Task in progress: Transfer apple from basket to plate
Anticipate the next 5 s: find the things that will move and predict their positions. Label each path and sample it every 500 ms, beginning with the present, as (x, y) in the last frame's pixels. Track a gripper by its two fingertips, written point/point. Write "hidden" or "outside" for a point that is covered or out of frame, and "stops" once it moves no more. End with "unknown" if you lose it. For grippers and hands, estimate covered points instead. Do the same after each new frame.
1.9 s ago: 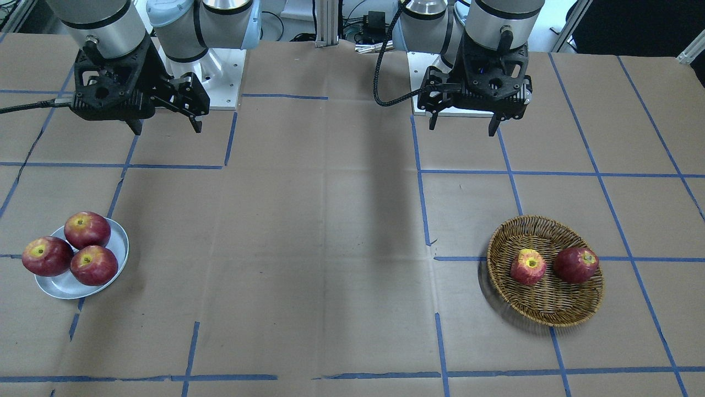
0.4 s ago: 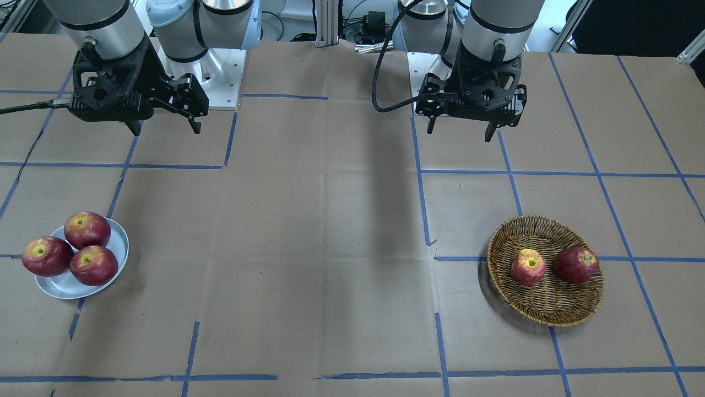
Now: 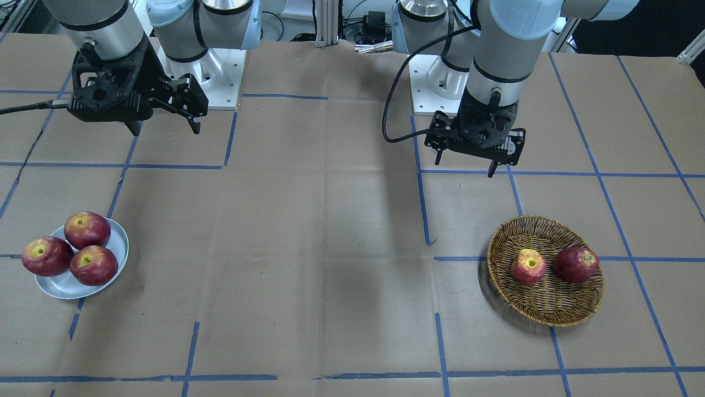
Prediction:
red-yellow apple: (529, 267) (529, 267) (529, 267) (529, 267) (528, 267) (527, 267) (526, 268) (502, 263) (469, 257) (429, 251) (372, 249)
robot's left gripper: (489, 179)/(442, 167) (514, 204)/(470, 191) (529, 234)/(487, 221) (547, 263)/(504, 249) (548, 271)/(507, 257) (543, 273)/(503, 259) (539, 275)/(503, 262) (535, 275)/(511, 266) (519, 267)/(496, 260) (442, 253)/(418, 248) (367, 254)/(345, 250)

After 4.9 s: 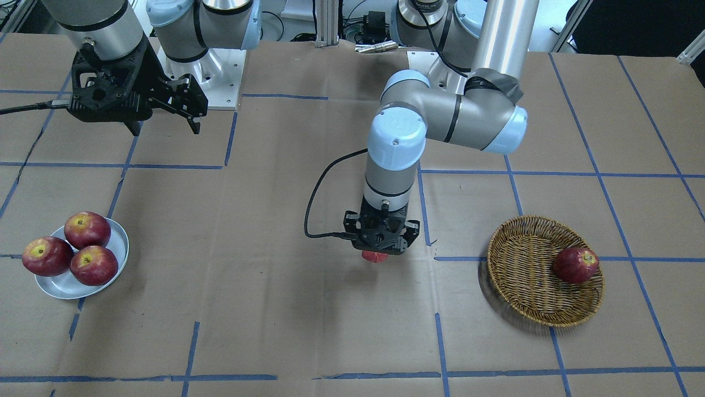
red-yellow apple: (374, 248) (352, 253) (329, 257) (319, 258) stops
robot's left gripper: (374, 253)/(351, 249) (339, 259)/(317, 255) (335, 259)/(311, 256) (340, 259)/(305, 253) (351, 244)/(308, 238) (419, 203)/(371, 196) (482, 141)/(431, 135) (486, 130)/(435, 124) stops
robot's right gripper: (196, 130)/(141, 132) (196, 130)/(141, 132) (196, 130)/(141, 132) (196, 130)/(141, 132) (196, 130)/(141, 132) (197, 130)/(142, 132) (202, 136)/(147, 137) (264, 175)/(212, 174) (313, 214)/(266, 213) (337, 238)/(293, 237) (338, 252)/(298, 251)

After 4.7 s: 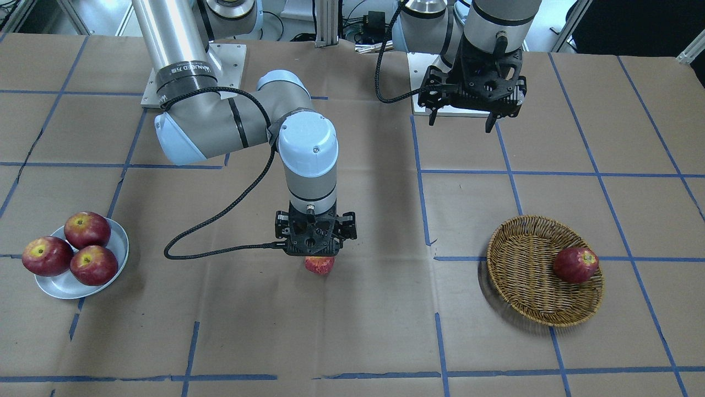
red-yellow apple: (321, 257) (318, 259) (315, 261) (262, 253) (164, 237) (71, 223) (67, 229) (63, 235) (60, 240) stops
robot's right gripper: (338, 243)/(296, 242) (337, 254)/(299, 254) (331, 261)/(306, 261) (300, 249)/(276, 249) (192, 225)/(164, 227) (95, 220)/(66, 225) (77, 231)/(50, 237) (79, 236)/(53, 242) (80, 236)/(44, 244) (80, 225)/(29, 235) (137, 186)/(84, 191)

